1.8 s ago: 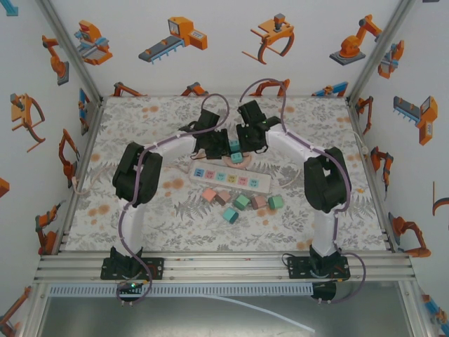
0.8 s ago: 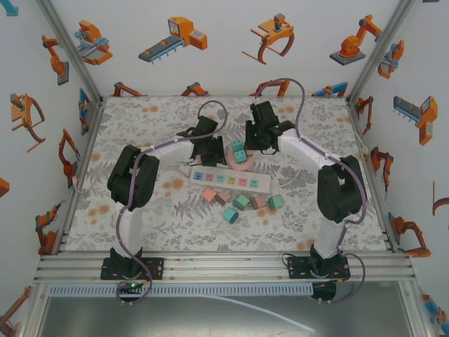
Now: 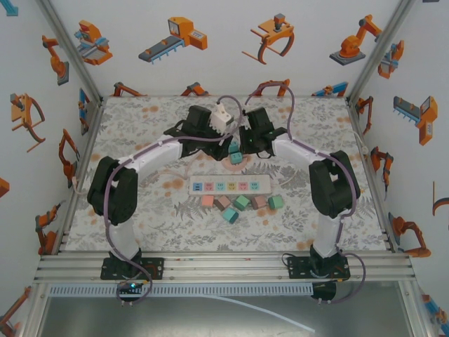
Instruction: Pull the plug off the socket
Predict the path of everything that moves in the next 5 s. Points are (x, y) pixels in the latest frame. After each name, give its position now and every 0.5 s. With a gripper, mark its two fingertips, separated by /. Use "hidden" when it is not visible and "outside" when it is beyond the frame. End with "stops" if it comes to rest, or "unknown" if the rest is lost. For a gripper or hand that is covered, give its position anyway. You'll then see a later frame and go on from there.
teal cube plug: (234, 147) (232, 147) hidden (231, 146) (229, 147) (223, 147) (224, 146) (224, 147) (213, 130) (209, 142) (210, 196)
teal cube plug: (236, 158) (234, 158) (233, 158) (233, 158) (231, 158) (225, 159) (226, 159) (225, 159) (226, 161) stops
dusty pink cube plug: (245, 153) (243, 153) (242, 152) hidden hidden hidden hidden hidden hidden (235, 156) (236, 157)
round pink socket: (235, 159) (233, 159) (231, 159) (231, 160) (229, 160) (222, 161) (223, 160) (222, 161) (224, 161) stops
robot's left gripper: (223, 136)/(233, 145) (226, 132)/(234, 140) (233, 137)/(236, 141) (234, 139)/(238, 144) (233, 140)/(236, 145) (227, 141)/(230, 147) (227, 139)/(230, 144) (226, 138)/(229, 144) (220, 117)/(223, 123) (196, 117)/(201, 118) (206, 188)/(211, 187)
robot's right gripper: (239, 139)/(246, 138) (237, 139)/(244, 138) (235, 138)/(242, 137) (235, 138)/(241, 137) (232, 140)/(239, 138) (227, 141)/(234, 140) (228, 140)/(235, 139) (227, 141)/(234, 140) (228, 141)/(235, 140) (230, 143)/(241, 142) (233, 135)/(245, 135)

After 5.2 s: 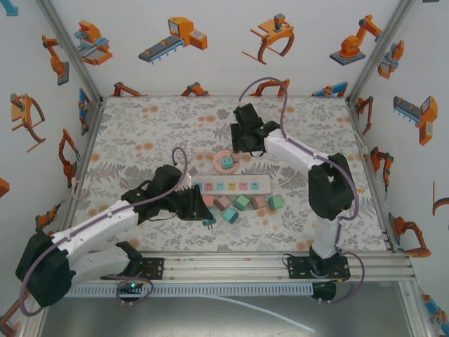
robot's left gripper: (206, 206)/(212, 204) (207, 214)/(213, 213) (206, 208)/(218, 208) (178, 148)/(199, 146) (202, 136)/(217, 133) (209, 151)/(222, 147) (209, 157)/(221, 154) (209, 158)/(219, 154) (214, 159)/(222, 156) (214, 156)/(222, 153) (215, 155)/(222, 153)
robot's right gripper: (235, 138)/(247, 137) (237, 141)/(249, 141) (237, 139)/(249, 139) (238, 134)/(250, 136) (233, 144)/(243, 145) (227, 143)/(233, 142) (220, 143)/(228, 141) (226, 150)/(235, 148) (228, 150)/(235, 149) (229, 149)/(237, 148) (231, 148)/(238, 147)

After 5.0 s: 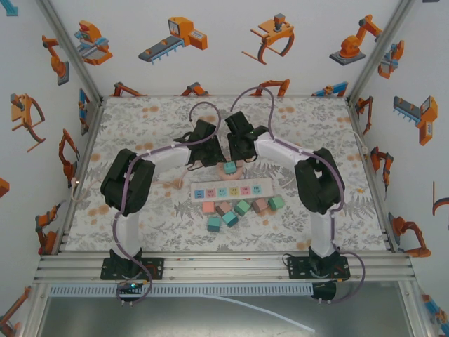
teal cube plug: (230, 167) (230, 166) (224, 166) (217, 165) stops
dusty pink cube plug: (239, 161) (236, 147) (255, 147) (261, 161) (257, 188) (250, 209) (247, 223) (251, 223) stops
round pink socket: (229, 168) (229, 167) (223, 166) (216, 165) stops
robot's left gripper: (215, 155)/(222, 153) (215, 154)/(222, 151) (207, 151)/(214, 148) (197, 140)/(207, 137) (201, 140)/(211, 145) (217, 197)/(216, 217) (220, 206)/(215, 231) (219, 190)/(223, 216) (180, 149)/(202, 153) (173, 142)/(189, 134) (183, 150)/(197, 145)
robot's right gripper: (231, 147)/(238, 147) (231, 129)/(238, 129) (255, 122)/(262, 123) (266, 138)/(272, 140) (251, 177)/(257, 178) (237, 211)/(243, 210) (240, 205)/(250, 204) (242, 168)/(254, 165) (238, 126)/(253, 124) (231, 118)/(241, 128) (223, 151)/(229, 162)

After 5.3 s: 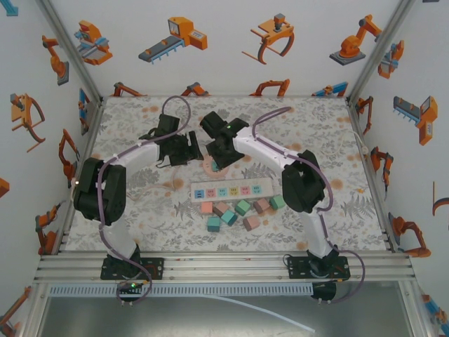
teal cube plug: (217, 165) (221, 162) (225, 160) (229, 157) (229, 158) (228, 157) (227, 158) (227, 160) (223, 158) (221, 156) (220, 152)
robot's left gripper: (187, 152)/(201, 148) (192, 159)/(204, 155) (193, 157)/(205, 151) (207, 149)/(218, 144) (208, 152)/(218, 149) (207, 149)/(215, 147) (206, 143)/(212, 141) (196, 150)/(207, 147) (206, 164)/(219, 160) (202, 160)/(213, 155) (203, 162)/(212, 156)
robot's right gripper: (221, 150)/(227, 160) (226, 156)/(230, 163) (234, 144)/(241, 147) (227, 144)/(234, 144) (225, 144)/(232, 145) (225, 143)/(232, 144) (220, 143)/(227, 144) (221, 146)/(228, 146) (218, 142)/(225, 142) stops

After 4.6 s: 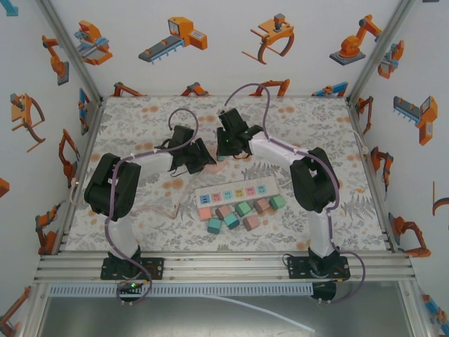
teal cube plug: (221, 156) (220, 151) (221, 146) (249, 142) (264, 168) (267, 212) (267, 221) stops
robot's left gripper: (202, 160)/(211, 154) (202, 161)/(210, 154) (200, 159)/(208, 150) (185, 151)/(201, 143) (190, 141)/(208, 149) (209, 178)/(214, 201) (211, 176)/(221, 199) (175, 155)/(199, 166) (115, 173)/(142, 167) (109, 178)/(133, 169) (126, 162)/(149, 158)
robot's right gripper: (216, 142)/(223, 142) (215, 138)/(222, 138) (215, 131)/(223, 133) (251, 115)/(257, 118) (272, 165)/(277, 168) (271, 207)/(276, 211) (270, 207)/(279, 213) (293, 165)/(307, 171) (316, 167)/(341, 174) (306, 158)/(330, 161) (307, 155)/(331, 159)

